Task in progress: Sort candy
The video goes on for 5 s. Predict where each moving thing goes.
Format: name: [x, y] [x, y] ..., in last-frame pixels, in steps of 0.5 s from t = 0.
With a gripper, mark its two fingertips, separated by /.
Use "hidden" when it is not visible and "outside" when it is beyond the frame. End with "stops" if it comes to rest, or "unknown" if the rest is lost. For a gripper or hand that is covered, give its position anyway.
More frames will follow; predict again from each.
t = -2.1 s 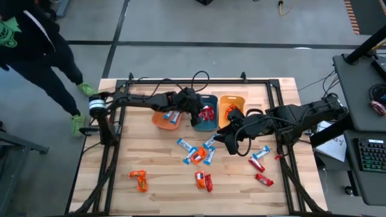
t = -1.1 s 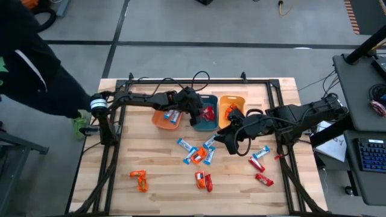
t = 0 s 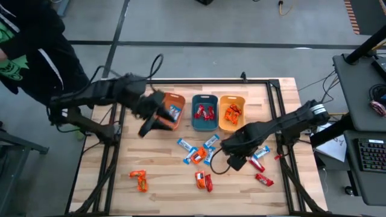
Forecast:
red candy bar: [257, 165] [257, 165] [257, 165] [257, 165] hidden hidden [212, 114] [202, 111] [200, 121] stops
robot's left gripper: [175, 122]/[172, 129] [163, 144]/[162, 152] [155, 155]/[157, 161] [146, 155]/[149, 160] [146, 156]/[150, 160] [148, 156]/[151, 161] [148, 156]/[151, 161] [147, 157]/[150, 162] [153, 162]/[154, 168] [166, 154]/[166, 161] [180, 148]/[178, 155]
robot's right gripper: [242, 161]/[247, 156] [252, 165]/[256, 159] [259, 171]/[263, 166] [257, 170]/[260, 167] [257, 169]/[258, 169] [231, 149]/[231, 149] [208, 114]/[209, 113] [203, 110]/[204, 109] [204, 111]/[207, 108] [204, 118]/[207, 114] [208, 123]/[211, 120]

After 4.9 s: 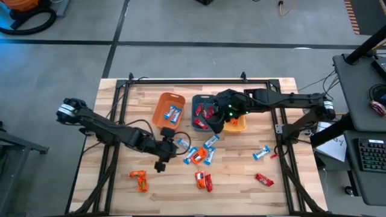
blue and white candy bar: [185, 145] [185, 145] [185, 145] [185, 145] [183, 137] [177, 119] [172, 106] [171, 110] [170, 116] stops
robot's left gripper: [178, 149]/[176, 155] [185, 145]/[183, 150] [185, 142]/[183, 148] [185, 144]/[183, 149] [184, 147]/[183, 148] [182, 140]/[182, 141] [170, 103]/[170, 104] [169, 109]/[170, 109] [168, 110]/[171, 113] [168, 107]/[171, 110] [171, 105]/[173, 108]
robot's right gripper: [207, 122]/[210, 118] [208, 127]/[211, 123] [208, 127]/[211, 123] [208, 127]/[211, 123] [208, 127]/[211, 123] [208, 127]/[211, 123] [207, 126]/[211, 122] [207, 126]/[211, 123] [208, 126]/[211, 123] [219, 141]/[223, 138] [236, 164]/[240, 160]

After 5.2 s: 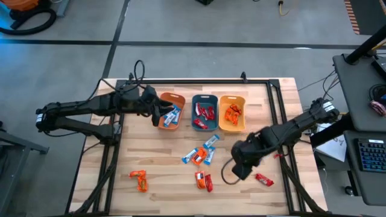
red candy bar: [264, 180] [264, 180] [264, 180] [264, 180] [265, 180] [255, 179] [229, 147] [203, 112] [204, 108] stops
robot's right gripper: [243, 173]/[247, 168] [259, 180]/[263, 175] [259, 180]/[263, 175] [259, 179]/[263, 175] [258, 179]/[261, 176] [253, 179]/[253, 178] [216, 148]/[217, 147] [207, 100]/[208, 99] [208, 98]/[210, 98] stops

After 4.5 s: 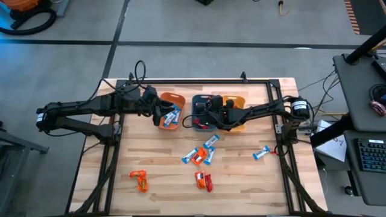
orange candy packet: [142, 184] [142, 184] [142, 184] [142, 184] [142, 184] [146, 181] [169, 166] [192, 150] [207, 139] [210, 137] [213, 135]
robot's left gripper: [173, 105]/[175, 109] [173, 105]/[175, 109] [161, 144]/[163, 146] [144, 185]/[149, 187] [142, 184]/[148, 186] [143, 184]/[146, 186] [159, 191]/[160, 191] [199, 166]/[199, 166] [209, 142]/[209, 142] [210, 142]/[210, 142] [207, 139]/[208, 141]
robot's right gripper: [209, 98]/[210, 98] [207, 98]/[211, 98] [207, 105]/[212, 102] [216, 120]/[219, 117] [220, 136]/[222, 131] [220, 137]/[222, 133] [221, 141]/[222, 135] [213, 155]/[211, 148] [211, 141]/[210, 131] [210, 136]/[210, 131] [210, 130]/[210, 130]

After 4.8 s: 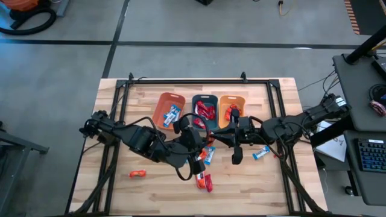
orange candy packet: [210, 137] [218, 130] [226, 123] [231, 119] [231, 119] [232, 119] [232, 119] [232, 119] [232, 119] hidden [232, 119]
orange candy packet: [138, 174] [138, 174] [138, 174] [138, 174] [138, 174] [138, 174] hidden hidden hidden [171, 148] [184, 138]
robot's left gripper: [210, 141]/[210, 141] [189, 131]/[191, 135] [177, 134]/[179, 138] [161, 148]/[161, 151] [146, 155]/[147, 158] [139, 161]/[139, 170] [142, 169]/[142, 177] [145, 174]/[145, 177] [157, 176]/[157, 176] [175, 146]/[175, 147] [188, 135]/[189, 136]
robot's right gripper: [210, 134]/[210, 133] [212, 116]/[213, 116] [230, 108]/[230, 108] [224, 116]/[224, 116] [220, 118]/[226, 115] [220, 119]/[226, 116] [220, 118]/[227, 115] [220, 119]/[226, 116] [210, 118]/[215, 113] [198, 140]/[197, 130] [187, 142]/[188, 132]

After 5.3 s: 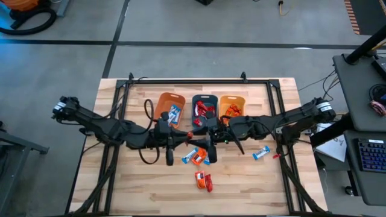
orange candy packet: [189, 137] [190, 137] hidden hidden [227, 122] stops
blue and white candy bar: [190, 156] [190, 156] [190, 156] [190, 156] [190, 156] [190, 156] [190, 156] [190, 156] [187, 153] [181, 147] [175, 142]
robot's left gripper: [191, 136]/[192, 137] [187, 132]/[188, 135] [168, 129]/[171, 135] [168, 143]/[170, 148] [172, 149]/[174, 154] [178, 154]/[180, 164] [183, 157]/[186, 166] [185, 154]/[188, 162] [185, 157]/[186, 160] [185, 158]/[185, 160] [185, 156]/[185, 156]
robot's right gripper: [187, 140]/[187, 133] [189, 138]/[189, 137] [230, 118]/[231, 118] [237, 113]/[238, 113] [235, 114]/[238, 112] [230, 119]/[234, 117] [227, 124]/[231, 122] [226, 125]/[230, 122] [226, 125]/[230, 122] [226, 127]/[230, 125] [226, 129]/[230, 126]

